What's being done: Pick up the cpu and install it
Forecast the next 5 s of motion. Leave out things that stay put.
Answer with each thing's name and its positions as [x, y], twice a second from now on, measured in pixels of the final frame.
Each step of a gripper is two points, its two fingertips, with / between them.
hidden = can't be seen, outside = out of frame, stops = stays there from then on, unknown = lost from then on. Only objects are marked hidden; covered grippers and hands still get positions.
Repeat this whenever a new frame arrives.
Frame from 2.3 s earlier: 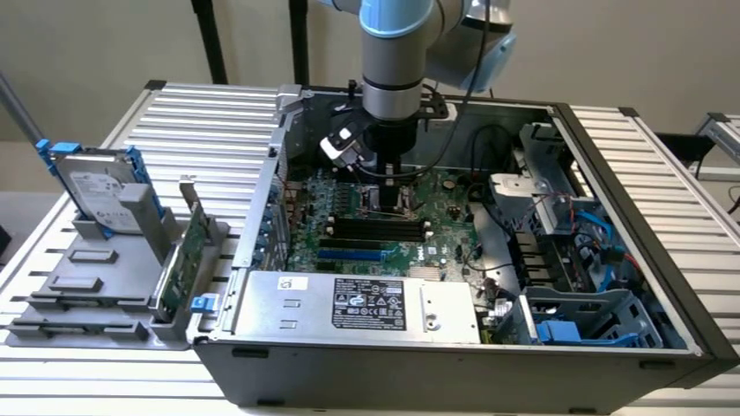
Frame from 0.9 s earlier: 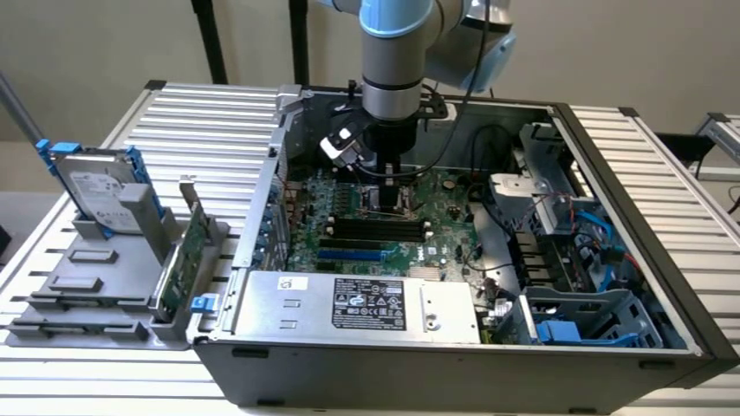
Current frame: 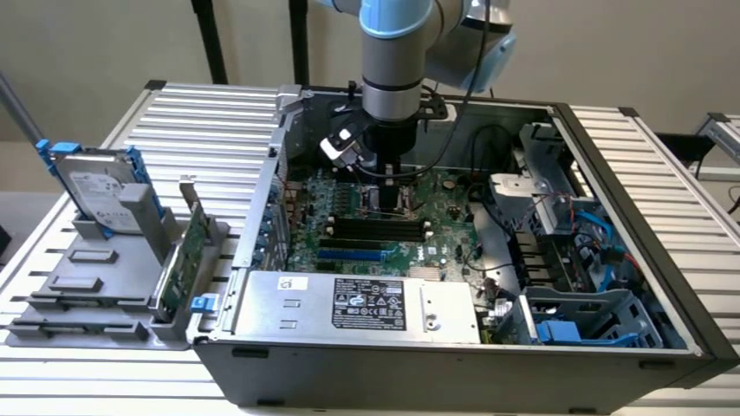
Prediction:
gripper: [389, 215]/[388, 195] [389, 215]/[388, 193] [389, 214]/[389, 192] [389, 211]/[389, 189] [390, 205]/[390, 183] [391, 198]/[391, 178] [391, 189]/[391, 180] [391, 182]/[391, 181] [389, 180]/[389, 180] [380, 180]/[380, 179] [378, 180]/[378, 179]

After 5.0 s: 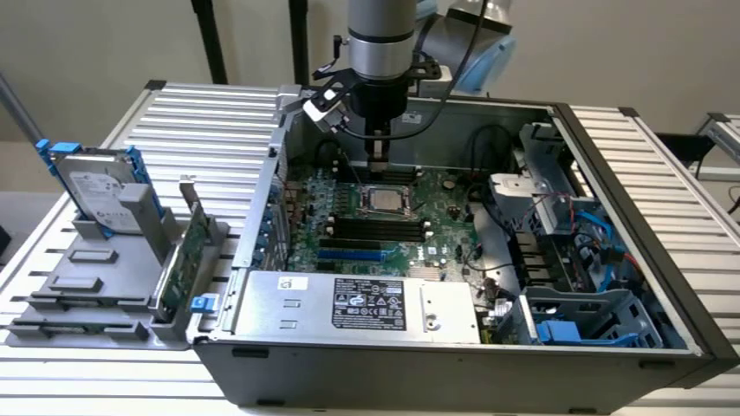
gripper: [378, 180]/[378, 179] [378, 180]/[378, 179] [378, 180]/[378, 179] [382, 176]/[382, 176] [397, 167]/[397, 167] [412, 164]/[412, 163] [428, 164]/[428, 164] [442, 166]/[441, 166] [450, 170]/[450, 170] [453, 175]/[453, 175] [452, 179]/[452, 179]

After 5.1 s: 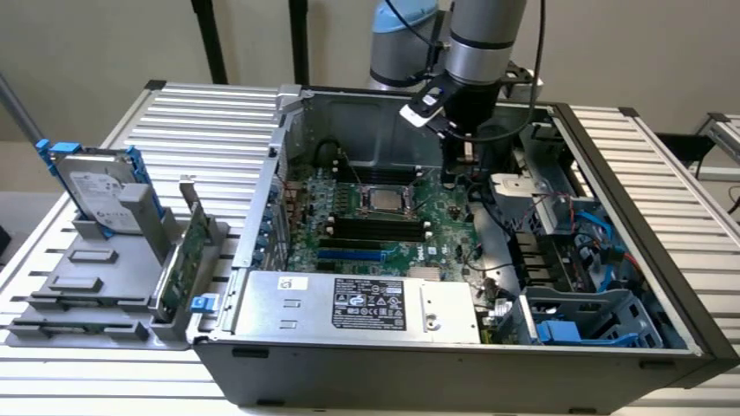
metal CPU socket load plate: [413, 192] [411, 190] [409, 190] [406, 190] [395, 195] [386, 199] stops
gripper: [452, 180]/[451, 180] [447, 183]/[447, 182] [437, 183]/[437, 183] [426, 182]/[426, 182] [415, 182]/[415, 182] [404, 183]/[404, 183] [392, 185]/[392, 185] [377, 187]/[377, 187] [369, 190]/[369, 190] stops

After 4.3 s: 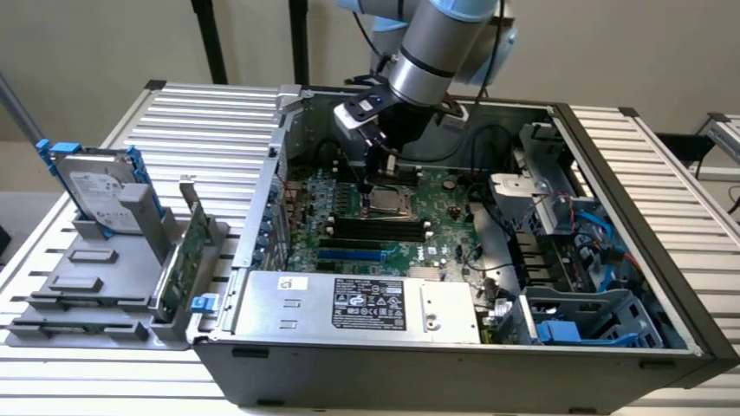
gripper: [366, 192]/[366, 191] [366, 192]/[366, 192] [365, 194]/[365, 194] [365, 196]/[365, 196] [365, 198]/[365, 198] [365, 200]/[365, 200] [365, 199]/[365, 199] [364, 196]/[364, 195] [353, 195]/[353, 195] [339, 192]/[339, 191] [337, 191]/[337, 191]

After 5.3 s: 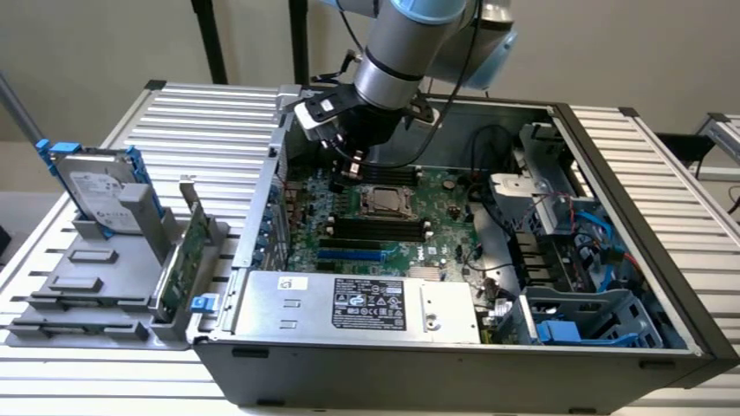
gripper: [337, 191]/[337, 191] [337, 191]/[337, 191] [336, 191]/[336, 190] [334, 184]/[334, 183] [334, 181]/[334, 181] [335, 179]/[335, 179] [335, 177]/[335, 177] [334, 175]/[334, 175] [331, 171]/[331, 171] stops

